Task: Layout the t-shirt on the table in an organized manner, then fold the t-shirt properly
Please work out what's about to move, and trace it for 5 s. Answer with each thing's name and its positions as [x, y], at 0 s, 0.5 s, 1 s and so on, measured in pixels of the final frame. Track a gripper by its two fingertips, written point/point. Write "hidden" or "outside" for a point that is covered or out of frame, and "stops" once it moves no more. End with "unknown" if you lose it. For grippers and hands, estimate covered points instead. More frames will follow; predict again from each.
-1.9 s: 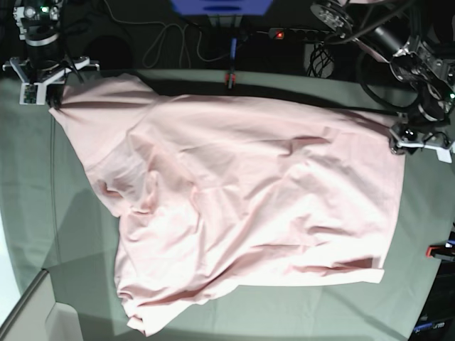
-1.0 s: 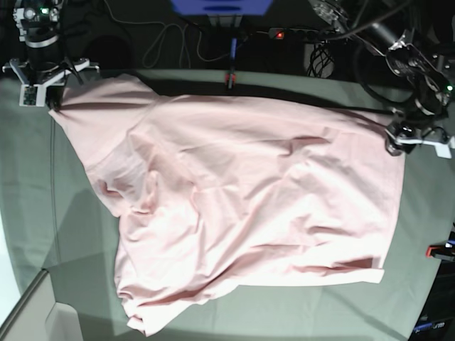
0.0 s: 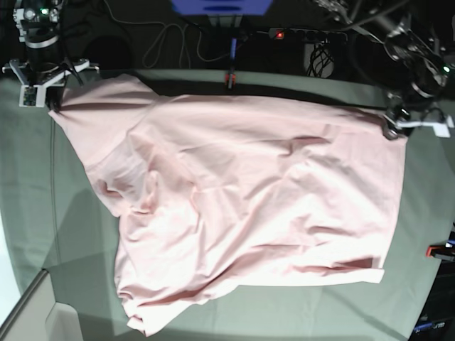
pink t-shirt: [233, 191] [233, 191] [233, 191] [233, 191] [233, 191] [233, 191] [233, 191] [236, 191] [242, 203] [235, 238] [232, 284]
robot's left gripper: [397, 120]/[388, 135] [401, 110]/[390, 122] [420, 109]/[409, 118] [409, 113]/[400, 123] [403, 127]/[393, 137] [392, 123]/[383, 133] [388, 128]/[388, 128] [413, 106]/[412, 106] [436, 104]/[436, 105] [419, 226]/[419, 227] outside
robot's right gripper: [55, 105]/[54, 105] [55, 104]/[54, 104] [56, 104]/[54, 104] [56, 104]/[54, 104] [56, 104]/[54, 104] [56, 104]/[54, 104] [55, 105]/[54, 105] [54, 106]/[53, 106] [44, 128]/[43, 128] outside outside

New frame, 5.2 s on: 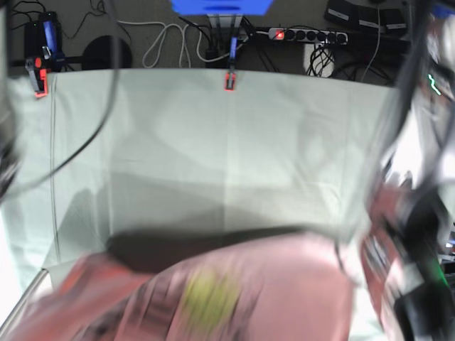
pink t-shirt: [231, 302] [217, 282] [202, 261] [193, 240] [203, 216] [213, 191] [215, 181] [208, 201] [210, 205] stops
robot's left gripper: outside outside [353, 299]/[352, 299] [380, 180]/[379, 180] [380, 118]/[379, 118] [398, 102]/[397, 103] [395, 107]/[394, 107] [391, 165]/[390, 165] [384, 178]/[384, 178] [381, 181]/[380, 181] [384, 184]/[371, 188]
robot's right gripper: outside outside outside [9, 157]/[8, 156] [29, 110]/[28, 110] [33, 90]/[32, 90] [35, 93]/[34, 93] [45, 134]/[43, 134] [48, 166]/[47, 166] [63, 176]/[62, 177] [66, 178]/[56, 180]

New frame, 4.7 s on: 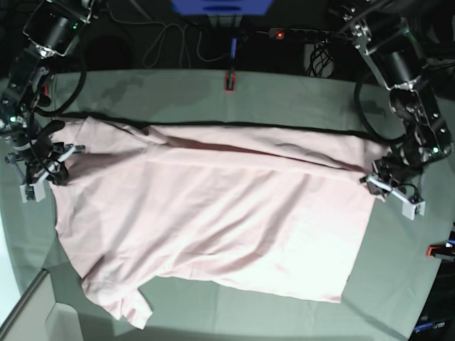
pink t-shirt: [210, 207] [210, 207] [210, 207] [210, 207] [210, 207] [210, 207] [212, 206] [210, 202] [218, 214] [221, 217] [215, 200]
robot's left gripper: [373, 188]/[372, 188] [390, 185]/[373, 191] [395, 157]/[378, 162] [395, 144]/[380, 152] [402, 145]/[387, 153] [386, 149]/[385, 149] [400, 154]/[399, 155] [400, 154]/[399, 155] [416, 159]/[415, 159] [432, 186]/[430, 187] [416, 145]/[415, 145]
robot's right gripper: [63, 179]/[62, 179] [54, 187]/[37, 187] [42, 143]/[23, 142] [51, 120]/[31, 119] [50, 119]/[31, 118] [58, 117]/[39, 117] [68, 126]/[49, 126] [67, 119]/[65, 119] [27, 150]/[24, 150] [11, 195]/[8, 195] [32, 130]/[30, 131]

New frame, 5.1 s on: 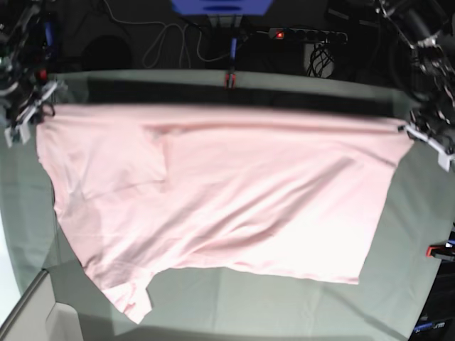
pink t-shirt: [213, 193] [210, 175] stops
robot's left gripper: [413, 134]/[412, 134] [400, 100]/[399, 100] [395, 96]/[394, 97] [408, 104]/[393, 108] [441, 175]/[423, 182] [422, 210]/[406, 218] [427, 223]/[410, 231] [409, 223]/[393, 232] [396, 226]/[381, 233] [392, 212]/[376, 219] [385, 214]/[368, 220]
robot's right gripper: [38, 118]/[36, 119] [41, 90]/[38, 90] [43, 89]/[41, 89] [42, 89]/[30, 90] [8, 105]/outside [37, 206]/[24, 206] [81, 241]/[62, 240] [78, 220]/[59, 218] [78, 212]/[64, 210] [74, 211]/[72, 211] [74, 211]/[72, 211]

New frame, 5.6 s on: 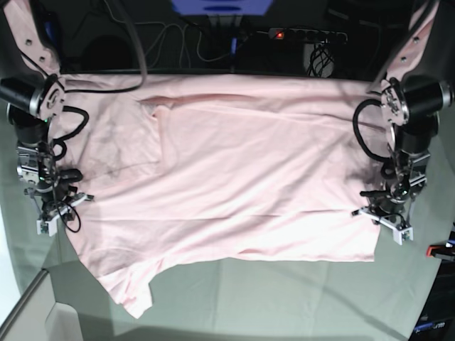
pink t-shirt: [210, 173] [213, 175] [209, 170] [207, 161] [204, 140] [204, 130] [201, 125] [200, 122] stops
robot's left gripper: [375, 216]/[374, 216] [390, 228]/[389, 228] [397, 218]/[395, 218] [403, 198]/[402, 198] [411, 163]/[411, 163] [415, 145]/[414, 146] [407, 120]/[406, 120] [404, 117]/[397, 122] [406, 115]/[397, 122] [406, 112]/[397, 118] [407, 108]/[397, 115]
robot's right gripper: [74, 210]/[72, 210] [67, 226]/[66, 226] [51, 206]/[50, 205] [49, 195]/[48, 195] [46, 152]/[44, 152] [29, 119]/[27, 119] [44, 94]/[43, 93] [52, 90]/[51, 90] [15, 92]/[4, 86] [32, 147]/[19, 143] [96, 190]/[79, 191]

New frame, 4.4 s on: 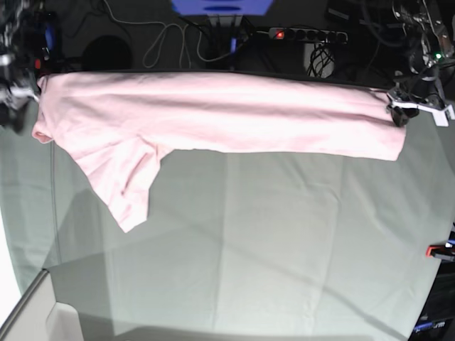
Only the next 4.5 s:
pink t-shirt: [200, 121] [200, 121] [200, 121] [201, 120] [205, 119] [210, 114] stops
robot's left gripper: [407, 116]/[398, 122] [406, 107]/[397, 114] [406, 108]/[397, 114] [407, 110]/[397, 116] [409, 110]/[399, 117] [408, 114]/[399, 120] [408, 114]/[399, 120] [425, 112]/[414, 122] [435, 121]/[412, 142] [413, 119]/[391, 140]
robot's right gripper: [21, 130]/[9, 124] [85, 191]/[69, 191] [115, 194]/[97, 195] [110, 186]/[109, 186] [68, 169]/[67, 169] [68, 119]/[66, 119] [64, 98]/[63, 98] [76, 92]/[72, 91] [41, 100]/[30, 94] [49, 105]/[38, 99]

